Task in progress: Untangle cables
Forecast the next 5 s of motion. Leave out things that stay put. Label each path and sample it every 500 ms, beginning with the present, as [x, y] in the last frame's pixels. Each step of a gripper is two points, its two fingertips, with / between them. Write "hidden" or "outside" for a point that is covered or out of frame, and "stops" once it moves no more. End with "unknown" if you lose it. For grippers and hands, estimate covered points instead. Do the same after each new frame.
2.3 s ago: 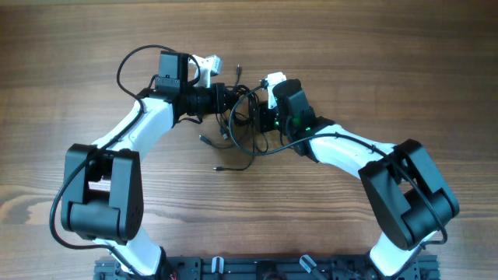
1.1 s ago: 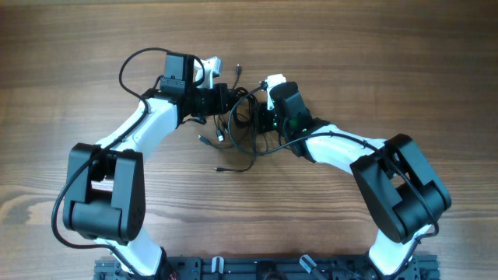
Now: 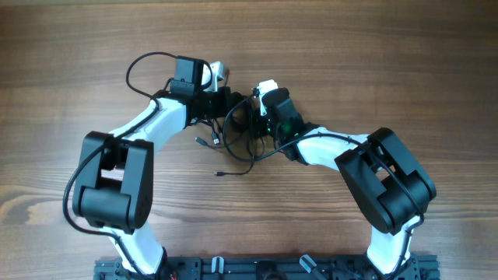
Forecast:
long thin black cable: [236, 130] [235, 131] [240, 127] [236, 124] [237, 124] [238, 125] [241, 122] [241, 118] [238, 115] [230, 114] [227, 114]
thin black cable: [239, 116] [238, 117] [247, 112] [243, 107] [243, 107] [245, 110] [248, 108] [251, 105] [260, 105] [246, 107] [239, 109]
thick black cable: [237, 122] [237, 123] [242, 119] [236, 117] [237, 117] [240, 119] [244, 118] [246, 115] [246, 113] [236, 115] [231, 116]
robot's left gripper: [238, 104]/[239, 104] [238, 105]/[238, 105] [235, 99]/[235, 99] [234, 100]/[234, 100] [238, 101]/[238, 101] [244, 103]/[244, 103] [240, 102]/[241, 102] [233, 101]/[234, 101] [229, 100]/[229, 100] [221, 94]/[221, 94] [225, 93]/[225, 93]
robot's right gripper: [249, 113]/[256, 111] [253, 114]/[253, 114] [249, 98]/[249, 98] [252, 102]/[273, 92] [256, 97]/[280, 91] [252, 110]/[272, 104] [258, 112]/[259, 112] [250, 91]/[251, 91] [302, 112]/[302, 112] [263, 133]/[268, 137] [238, 111]/[254, 112]

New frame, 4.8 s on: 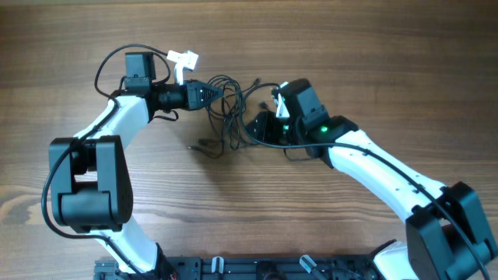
long thin black cable: [225, 114] [229, 114] [231, 115] [236, 117] [238, 118] [241, 119] [247, 123] [251, 125] [248, 124] [243, 123] [239, 122]
thin black cable: [238, 109] [240, 109] [242, 110] [244, 112] [248, 113] [250, 114] [253, 116] [257, 117] [261, 117] [267, 120] [273, 123]
thick black cable: [230, 117] [233, 116] [235, 116] [239, 117] [242, 118] [245, 119] [250, 122] [253, 123] [251, 122] [247, 122] [242, 121]
robot's left gripper: [223, 92]/[223, 92] [226, 93]/[226, 93] [226, 93]/[226, 93] [233, 97]/[233, 97] [228, 96]/[228, 96] [234, 99]/[234, 99] [241, 102]/[241, 102] [250, 107]/[250, 107] [250, 106]/[250, 106] [224, 95]/[224, 95] [224, 95]/[224, 95]
robot's right gripper: [246, 128]/[259, 131] [252, 110]/[253, 110] [244, 114]/[273, 117] [249, 106]/[268, 108] [279, 79]/[292, 86] [269, 94]/[276, 104] [244, 96]/[251, 109] [249, 101]/[249, 101] [290, 106]/[290, 106] [339, 116]/[339, 116] [367, 133]/[367, 133]

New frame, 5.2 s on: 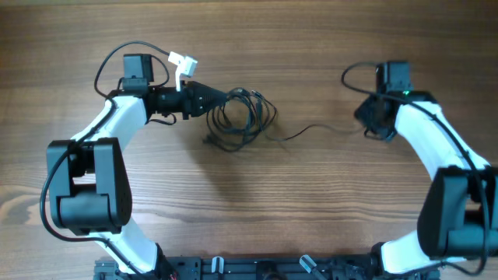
long thin black cable: [237, 121] [239, 124] [240, 125] [240, 124] [239, 122] [234, 115] [233, 114] [233, 114] [232, 115] [232, 114] [237, 106]
thin black cable: [275, 124] [280, 98] [280, 84] [288, 87] [290, 103] [280, 119] [277, 121] [276, 121] [273, 125] [271, 122] [267, 107]
thick black cable: [240, 121] [244, 123] [245, 124] [246, 122] [246, 120] [243, 115] [242, 114] [242, 114] [242, 114] [244, 113] [252, 105]
robot's left gripper: [225, 96]/[226, 98] [223, 99]/[237, 102] [223, 99]/[230, 100] [219, 98]/[222, 99] [232, 99]/[232, 99] [217, 93]/[217, 93] [217, 93]/[217, 93] [217, 93]/[217, 93] [217, 93]/[217, 93] [221, 94]/[221, 95] [223, 95]/[223, 95]
robot's right gripper: [370, 121]/[371, 121] [351, 27]/[351, 27] [349, 5]/[349, 5] outside [362, 65]/[383, 77] [320, 93]/[332, 98] [251, 91]/[261, 91] [245, 90]/[254, 89] [251, 79]/[258, 77] [230, 92]/[240, 87] [251, 80]/[266, 77]

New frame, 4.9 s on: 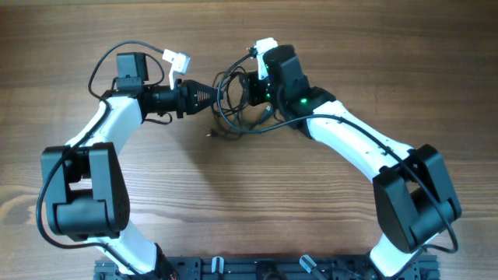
long thin black cable: [233, 107] [252, 100] [251, 97] [227, 105] [212, 112] [184, 117] [170, 123] [184, 119] [177, 121] [171, 120] [177, 121]
thin black cable: [261, 108] [292, 101] [308, 98] [310, 101] [305, 105] [306, 105] [333, 100] [320, 96] [283, 96] [254, 92] [254, 92]
thick black cable: [244, 107] [287, 98] [311, 94] [312, 96] [309, 102] [310, 104] [335, 98] [332, 95] [300, 96] [269, 96] [269, 96]
robot's left gripper: [222, 95]/[222, 95] [221, 95]/[221, 95] [197, 92]/[197, 92] [135, 116]/[135, 116] [120, 121]/[120, 121] [108, 128]/[108, 128] [87, 144]/[87, 144] [128, 123]/[128, 123] [108, 128]/[108, 128] [103, 127]/[104, 123] [110, 118]/[136, 97]
robot's right gripper: [243, 78]/[258, 74] [335, 77]/[350, 80] [338, 91]/[353, 95] [352, 101]/[354, 101] [351, 103]/[352, 103] [335, 105]/[335, 105] [412, 95]/[412, 95] [355, 97]/[355, 97] [319, 102]/[320, 102] [282, 104]/[282, 104] [286, 104]/[288, 105]

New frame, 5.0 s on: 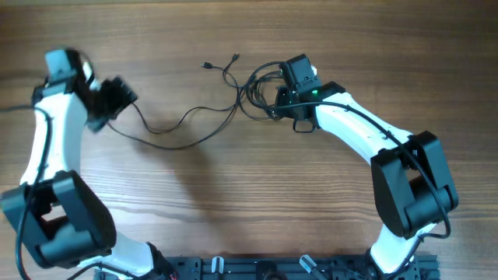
long thin black cable: [177, 121] [173, 121] [173, 121] [173, 121] [173, 121] [166, 117] [122, 96] [82, 107] [77, 139] [89, 130] [94, 126]
robot's left gripper: [110, 118]/[136, 97] [193, 87]/[221, 99] [206, 100]/[233, 116] [221, 114]/[230, 121] [225, 117]/[234, 123] [230, 117]/[230, 117] [135, 36]/[135, 36] [40, 36]/[40, 36] [39, 74]/[39, 74] [71, 71]/[71, 71] [77, 57]/[90, 54]

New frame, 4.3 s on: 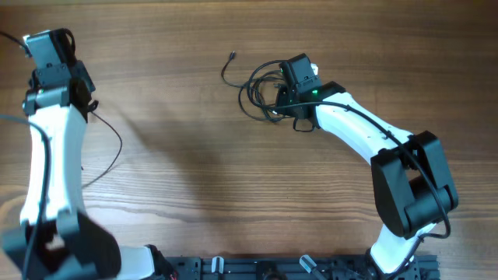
long thin black cable: [87, 132] [92, 128] [96, 123] [98, 121] [97, 116] stops
thin black cable: [251, 92] [251, 92] [251, 92] [254, 91] [251, 102] stops
thick black cable: [269, 97] [269, 97] [269, 97] [273, 96] [266, 110] stops
robot's left gripper: [56, 81]/[56, 81] [83, 60]/[84, 60] [61, 54]/[99, 46] [119, 69]/[133, 63] [201, 91]/[215, 88] [243, 104]/[254, 103] [246, 112]/[253, 110] [245, 113]/[254, 111] [245, 112]/[250, 111] [246, 113]/[248, 113] [226, 106]/[226, 106]
robot's right gripper: [287, 102]/[290, 103] [286, 101]/[290, 102] [286, 101]/[290, 101] [288, 99]/[289, 99] [274, 107]/[293, 113] [279, 116]/[287, 119] [275, 116]/[283, 119] [276, 114]/[287, 117] [274, 114]/[289, 118] [275, 115]/[291, 119] [276, 114]/[295, 120]

